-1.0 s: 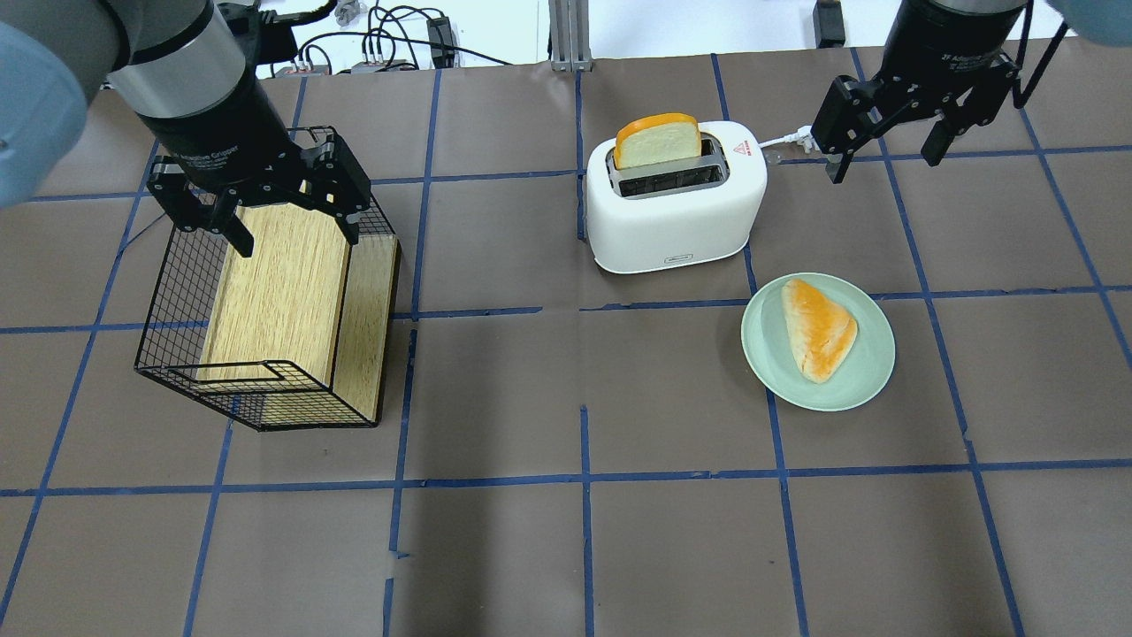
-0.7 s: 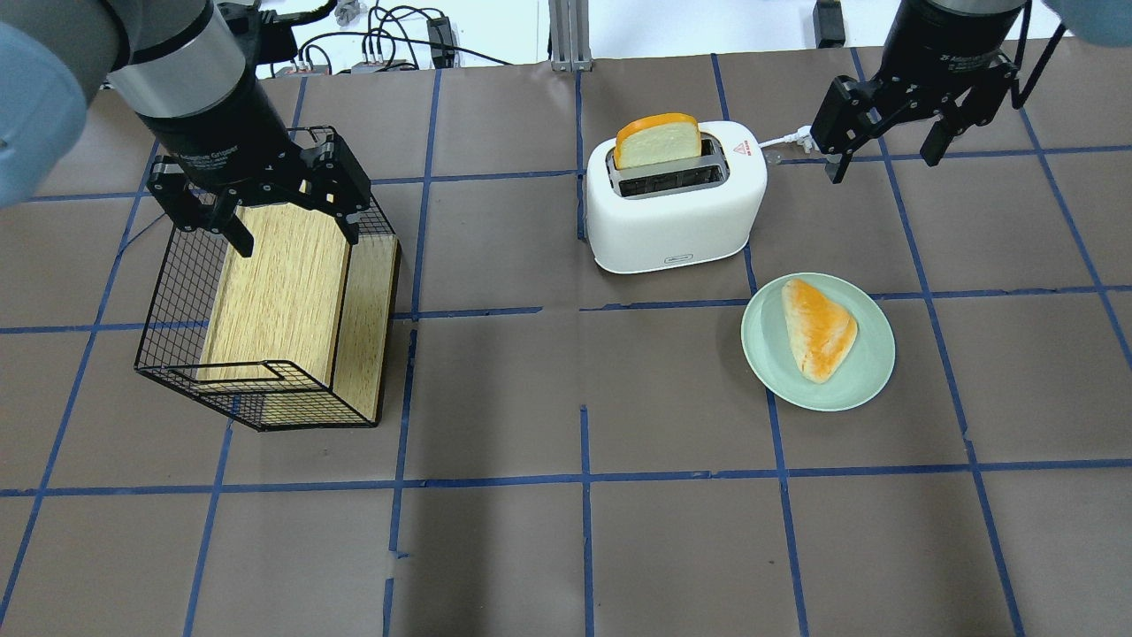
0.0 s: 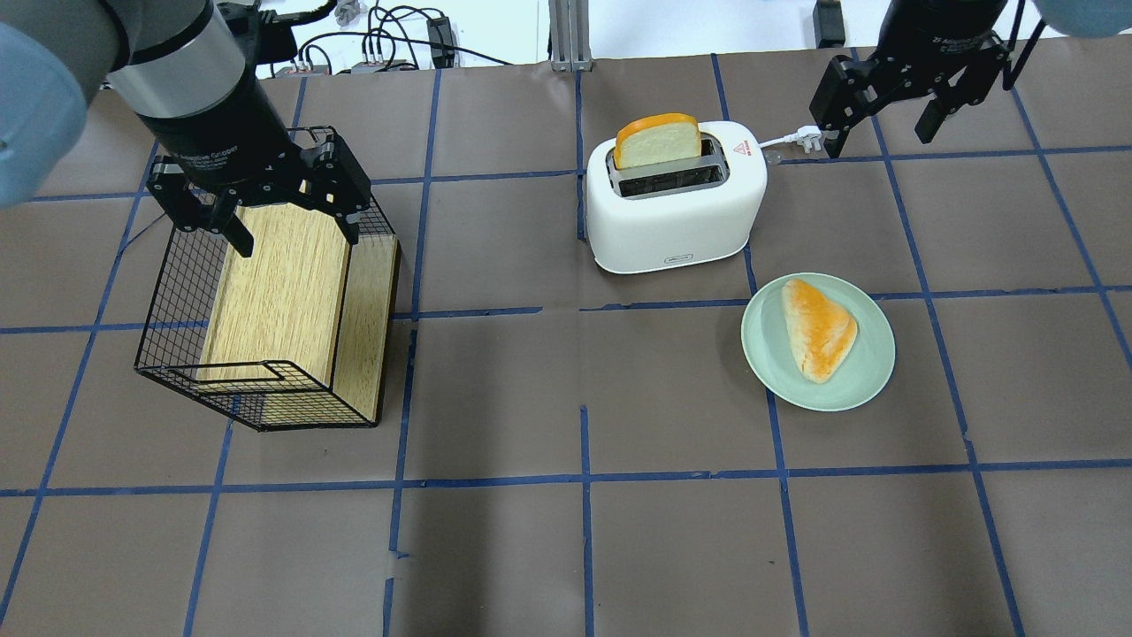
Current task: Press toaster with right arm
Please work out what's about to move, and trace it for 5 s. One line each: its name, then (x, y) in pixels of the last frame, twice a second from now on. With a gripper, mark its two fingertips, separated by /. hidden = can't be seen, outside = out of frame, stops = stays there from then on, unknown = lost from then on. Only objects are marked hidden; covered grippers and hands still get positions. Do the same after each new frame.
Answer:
robot's right gripper: (832, 155)/(917, 141) (842, 108)/(868, 106) (836, 95)/(836, 95) (799, 124)/(799, 124) (788, 146)/(788, 146) (782, 151)/(782, 151) (776, 157)/(776, 157) (773, 166)/(773, 166) (772, 174)/(772, 174) stops

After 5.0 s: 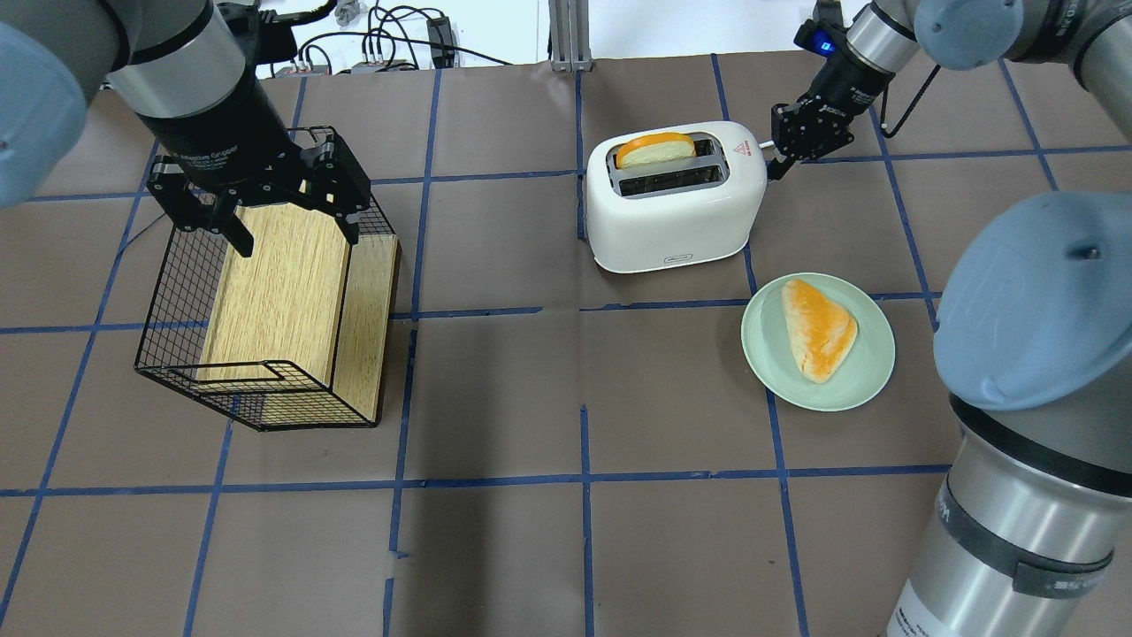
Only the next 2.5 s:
robot's right gripper: (772, 176)/(772, 176) (792, 135)/(818, 134) (797, 69)/(865, 47) (808, 102)/(890, 81) (827, 180)/(913, 163) (828, 181)/(921, 170)

